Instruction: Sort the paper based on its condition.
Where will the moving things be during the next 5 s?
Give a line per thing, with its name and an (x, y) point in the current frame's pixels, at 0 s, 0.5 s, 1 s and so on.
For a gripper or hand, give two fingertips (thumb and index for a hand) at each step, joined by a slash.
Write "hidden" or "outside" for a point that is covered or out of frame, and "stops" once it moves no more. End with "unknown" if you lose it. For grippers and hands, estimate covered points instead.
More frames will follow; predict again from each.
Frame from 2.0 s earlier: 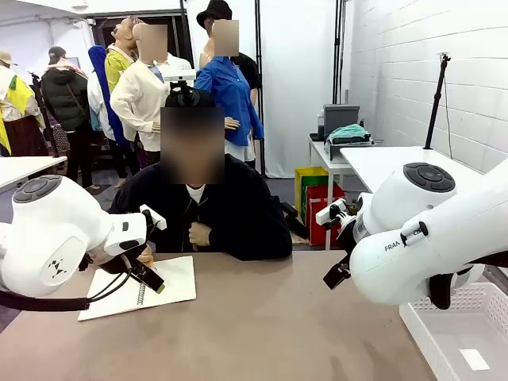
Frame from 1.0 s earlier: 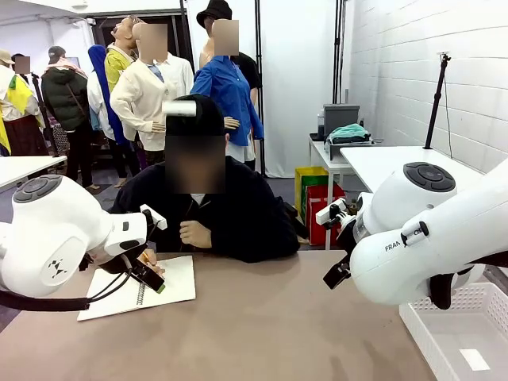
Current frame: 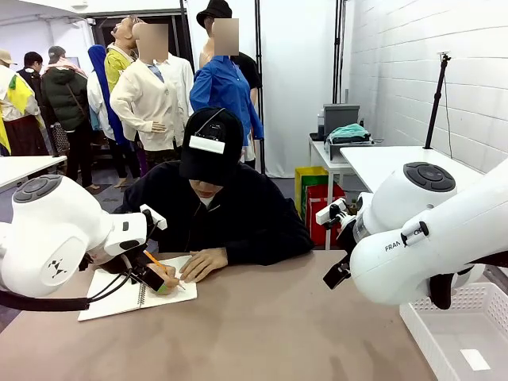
hand on the left: (174, 276)/(179, 283) (178, 278)/(182, 286) (175, 278)/(179, 286) (175, 278)/(179, 286) (173, 278)/(176, 286) (172, 279)/(175, 287) (170, 279)/(173, 287) (170, 279)/(174, 287) (169, 279)/(172, 287) stops
robot's left gripper: (166, 293)/(142, 277) (168, 291)/(144, 276) (171, 258)/(143, 249) (160, 217)/(133, 211) (141, 190)/(115, 185) (139, 188)/(113, 183) (142, 184)/(114, 177) (140, 172)/(110, 164) stops
robot's right gripper: (357, 268)/(331, 287) (356, 270)/(329, 288) (340, 252)/(310, 269) (344, 198)/(313, 213) (367, 136)/(332, 150) (369, 130)/(334, 145) (372, 119)/(339, 136) (374, 107)/(344, 124) (371, 107)/(341, 122) stops

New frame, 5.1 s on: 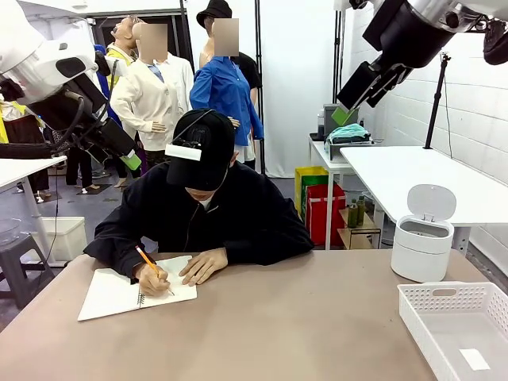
orange pencil: (155, 271) (154, 271) (154, 271) (153, 271) (152, 270) (131, 279) (96, 293) (62, 308) stops
hand on the left: (165, 279)/(168, 287) (165, 279)/(167, 288) (164, 279)/(167, 288) (163, 279)/(166, 288) (162, 279)/(164, 288) (138, 288)/(136, 297) (97, 305)/(89, 313) (57, 321)/(43, 329) (59, 303)/(48, 313) (123, 285)/(116, 297) (137, 291)/(134, 307)
hand on the right: (180, 274)/(183, 283) (180, 274)/(183, 283) (180, 274)/(183, 283) (180, 274)/(183, 283) (180, 274)/(183, 283) (174, 276)/(177, 289) (164, 281)/(167, 298) (154, 285)/(158, 307) (156, 282)/(153, 295) (157, 279)/(151, 292) (153, 264)/(151, 278)
robot's right gripper: (369, 106)/(339, 121) (353, 98)/(323, 110) (344, 94)/(315, 106) stops

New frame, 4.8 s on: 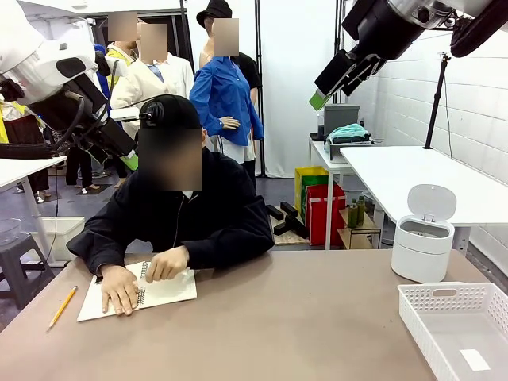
white sheet of paper: (167, 279) (166, 278) (165, 274) (164, 271) (164, 240) (167, 235) (170, 248) (174, 254) (156, 250) (163, 252) (161, 250)
hand on the left: (137, 292)/(134, 307) (137, 291)/(134, 306) (138, 289)/(134, 304) (138, 287)/(133, 302) (138, 287)/(133, 302) (138, 287)/(133, 302) (134, 263)/(148, 282) (159, 239)/(171, 266) (156, 239)/(165, 251) (163, 234)/(171, 255) (157, 236)/(171, 254)
hand on the right: (154, 269)/(148, 281) (152, 256)/(156, 274) (166, 254)/(170, 266) (179, 252)/(185, 257) (184, 236)/(181, 244) (189, 235)/(179, 246) (191, 244)/(178, 254) (175, 242)/(170, 251) (160, 243)/(152, 236) (156, 239)/(146, 248) (149, 234)/(143, 242)

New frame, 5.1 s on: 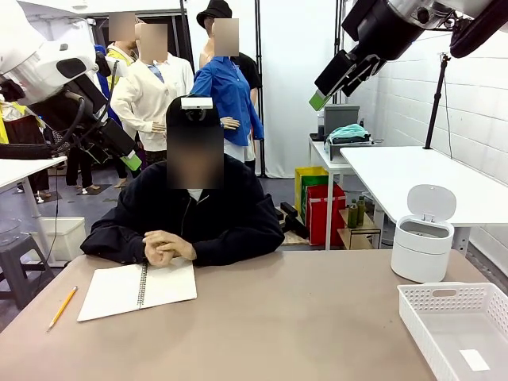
white sheet of paper: (160, 249) (169, 250) (189, 248) (291, 266) (310, 276) (310, 283) stops
orange pencil: (62, 308) (62, 308) (62, 308) (62, 308) (62, 308) (62, 308) (68, 293) (103, 239) (155, 263) (160, 265) (164, 268)
hand on the left: (156, 237)/(171, 253) (158, 238)/(176, 258) (160, 240)/(185, 263) (167, 246)/(184, 252) (156, 237)/(170, 243) (127, 243)/(132, 252) (74, 294)/(51, 302) (122, 245)/(130, 254) (169, 270)/(175, 277) (171, 272)/(177, 279) (173, 273)/(179, 280)
hand on the right: (148, 233)/(143, 241) (156, 237)/(153, 250) (182, 235)/(179, 247) (283, 268)/(296, 272) (252, 259)/(263, 266) (200, 243)/(203, 257) (189, 247)/(186, 263) (175, 260)/(168, 270) (175, 264)/(170, 275) stops
robot's right gripper: (344, 94)/(315, 106) (344, 94)/(315, 106) (344, 94)/(315, 106) (344, 94)/(315, 106) (344, 94)/(315, 106) (345, 96)/(316, 108) (377, 161)/(346, 167) (361, 236)/(333, 246) (345, 234)/(319, 247) (346, 242)/(320, 254) (344, 279)/(318, 291)

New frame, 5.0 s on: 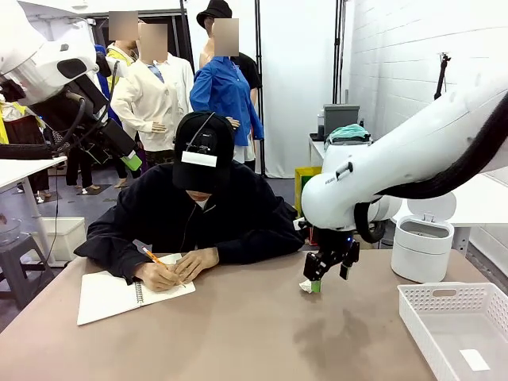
white sheet of paper: (310, 283) (310, 283) (310, 283) (310, 283) (310, 283) (311, 283) (315, 283) (327, 269) (351, 232) (384, 202) (389, 198)
orange pencil: (164, 268) (163, 268) (161, 267) (159, 267) (158, 268) (158, 268) (157, 267) (156, 268) (154, 268) (152, 268) (143, 268)
hand on the left: (173, 273)/(179, 280) (172, 273)/(178, 280) (170, 272)/(176, 279) (168, 271)/(174, 279) (167, 271)/(173, 279) (167, 271)/(173, 279) (167, 271)/(172, 280) (165, 272)/(170, 281) (163, 273)/(168, 282) (160, 274)/(164, 282) (152, 275)/(156, 282)
hand on the right: (176, 264)/(172, 275) (176, 264)/(172, 275) (176, 264)/(172, 276) (175, 265)/(171, 277) (175, 265)/(171, 278) (175, 265)/(171, 278) (174, 267)/(170, 279) (171, 271)/(170, 280) (169, 274)/(170, 281) stops
robot's right gripper: (344, 279)/(318, 291) (334, 277)/(306, 288) (326, 281)/(299, 292) (327, 283)/(300, 294) (327, 284)/(300, 294) (322, 288)/(302, 295) (317, 288)/(308, 291) (325, 280)/(322, 281) (349, 235)/(346, 236) (386, 206)/(383, 206) (388, 202)/(385, 203)

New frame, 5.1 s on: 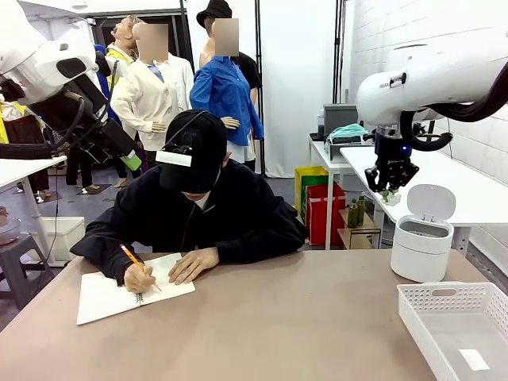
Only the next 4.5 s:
white sheet of paper: (391, 198) (425, 206) (425, 208) (426, 210) (423, 231) hidden hidden hidden hidden hidden
orange pencil: (141, 268) (148, 268) (146, 268) (145, 268) (136, 266) (94, 274) (66, 296) stops
hand on the left: (150, 275)/(154, 282) (156, 275)/(160, 283) (155, 274)/(158, 282) (153, 274)/(156, 282) (143, 272)/(144, 281) (95, 284)/(85, 293) (68, 292)/(54, 300) (93, 264)/(82, 274) (136, 287)/(132, 305) (139, 289)/(135, 305)
hand on the right: (169, 275)/(170, 281) (169, 275)/(170, 281) (169, 275)/(170, 281) (169, 275)/(170, 281) (171, 271)/(170, 281) (179, 261)/(173, 285) (176, 271)/(176, 296) (167, 284)/(173, 303) (167, 287)/(170, 294) (177, 275)/(174, 285)
robot's right gripper: (390, 203)/(387, 203) (424, 210)/(422, 210) (421, 213)/(418, 213) (421, 212)/(418, 213) (435, 210)/(414, 213) (440, 206)/(405, 211) (440, 206)/(405, 210) (423, 195)/(391, 199) (368, 180)/(343, 187) (339, 152)/(319, 157)

